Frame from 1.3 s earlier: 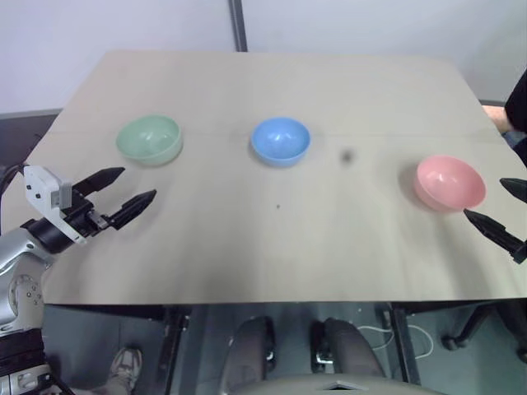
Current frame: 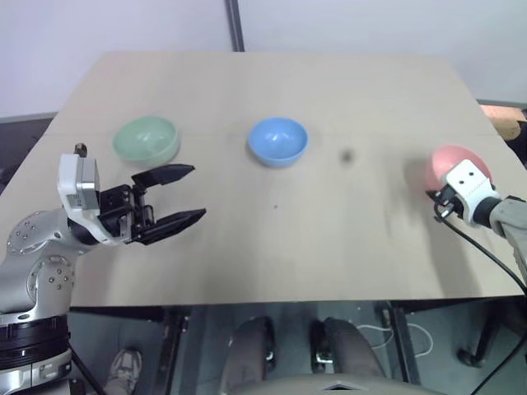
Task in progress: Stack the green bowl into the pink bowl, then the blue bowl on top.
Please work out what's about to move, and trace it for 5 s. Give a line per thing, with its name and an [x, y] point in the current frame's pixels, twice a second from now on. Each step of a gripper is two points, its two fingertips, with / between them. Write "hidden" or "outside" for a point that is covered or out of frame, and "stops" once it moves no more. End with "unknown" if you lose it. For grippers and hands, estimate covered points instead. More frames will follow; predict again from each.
pink bowl: [458, 173] [394, 177] [344, 190] [317, 197] [315, 196] [314, 196] [314, 196] [314, 196] [317, 196] [315, 196] [311, 196]
green bowl: [146, 142] [146, 140] [151, 138] [153, 138] [154, 138] [153, 138] [153, 138] [165, 136] [227, 125] [278, 149] [311, 190]
left gripper: [195, 168]/[207, 211] [203, 147]/[218, 187] [220, 128]/[238, 167] [241, 122]/[246, 161] [172, 132]/[176, 160] [154, 138]/[160, 160] [165, 143]/[172, 161] [180, 149]/[185, 160] [234, 145]/[239, 156] [279, 158]/[273, 180] [299, 144]/[287, 179]
right gripper: [437, 183]/[425, 192] [393, 175]/[379, 191] [361, 171]/[346, 194] [352, 164]/[335, 192] [350, 159]/[332, 186] [344, 155]/[327, 184] [335, 150]/[317, 182] [337, 138]/[313, 177] [372, 134]/[340, 168] [415, 135]/[376, 165] [445, 142]/[400, 170]

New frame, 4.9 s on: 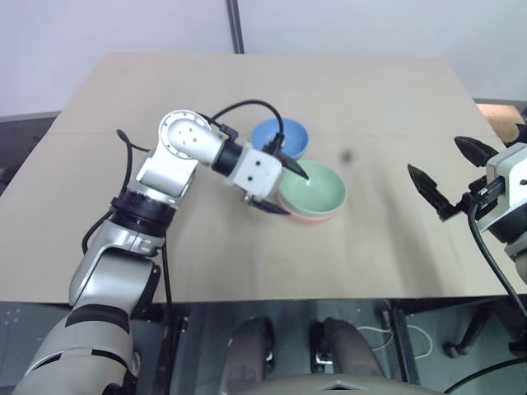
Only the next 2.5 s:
pink bowl: [311, 196] [313, 197] [315, 197] [315, 197] [318, 193] [323, 186]
green bowl: [312, 188] [314, 191] [315, 191] [315, 191] [319, 187] [325, 180]
blue bowl: [279, 142] [281, 142] [279, 136] [305, 115] [326, 127] [328, 165]
left gripper: [309, 179]/[291, 214] [284, 144]/[275, 172] [272, 148]/[267, 163] [295, 143]/[296, 152] [296, 135]/[302, 154] [270, 132]/[283, 167]
right gripper: [455, 138]/[408, 165] [428, 155]/[387, 186] [413, 165]/[377, 201] [424, 163]/[386, 198] [425, 163]/[389, 194] [415, 167]/[383, 196]

